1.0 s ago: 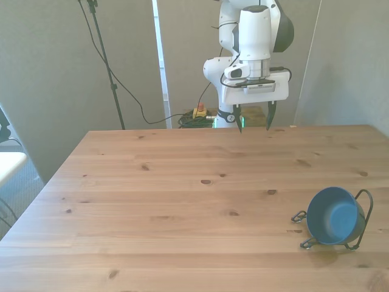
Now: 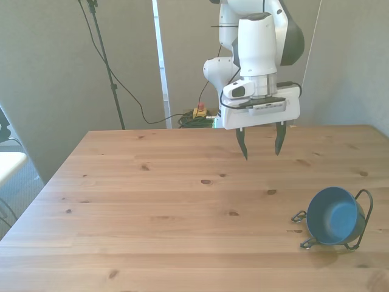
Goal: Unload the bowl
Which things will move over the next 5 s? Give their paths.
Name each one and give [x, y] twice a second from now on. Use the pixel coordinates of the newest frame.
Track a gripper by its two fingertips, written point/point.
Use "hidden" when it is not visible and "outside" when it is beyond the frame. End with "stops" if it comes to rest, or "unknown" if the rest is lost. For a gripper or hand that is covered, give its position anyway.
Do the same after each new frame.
blue bowl: [336, 216] [336, 216] [336, 216] [336, 216] [336, 216] [336, 216] [331, 214] [334, 206] [311, 173] [258, 155] [239, 155]
gripper: [248, 157]/[276, 153] [276, 182]/[305, 174] [307, 201]/[334, 188] [320, 211]/[344, 196] [333, 211]/[354, 195] [342, 205]/[357, 193] [346, 201]/[350, 197] [349, 186]/[349, 186] [326, 155]/[326, 155] [273, 140]/[273, 140] [244, 149]/[244, 149]

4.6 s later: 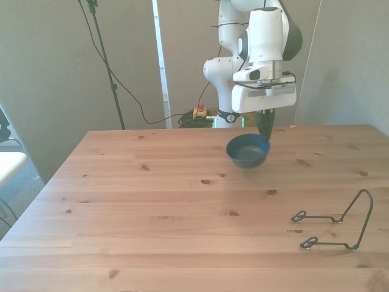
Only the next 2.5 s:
blue bowl: [248, 151] [236, 156] [224, 162] stops
gripper: [264, 140]/[264, 140] [243, 152]/[243, 152] [242, 155]/[242, 155] [239, 155]/[246, 155] [239, 151]/[256, 150] [228, 135]/[255, 136]

